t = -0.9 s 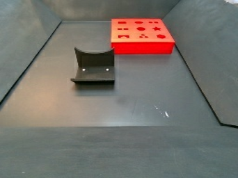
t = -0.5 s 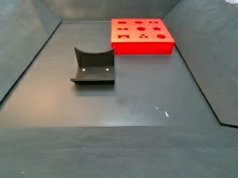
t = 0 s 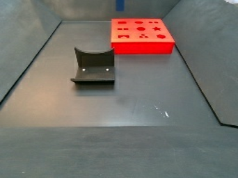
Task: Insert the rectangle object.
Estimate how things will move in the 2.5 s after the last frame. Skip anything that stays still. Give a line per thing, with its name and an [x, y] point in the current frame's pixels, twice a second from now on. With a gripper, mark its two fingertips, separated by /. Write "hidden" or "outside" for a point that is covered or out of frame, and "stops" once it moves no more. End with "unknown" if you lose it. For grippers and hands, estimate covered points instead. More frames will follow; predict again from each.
blue rectangular peg: [120, 5] [117, 7] [120, 10] [124, 11] [123, 12] [119, 12]
robot gripper: outside outside outside [121, 3]/[131, 3] [118, 8]/[128, 8] [115, 13]/[125, 13]

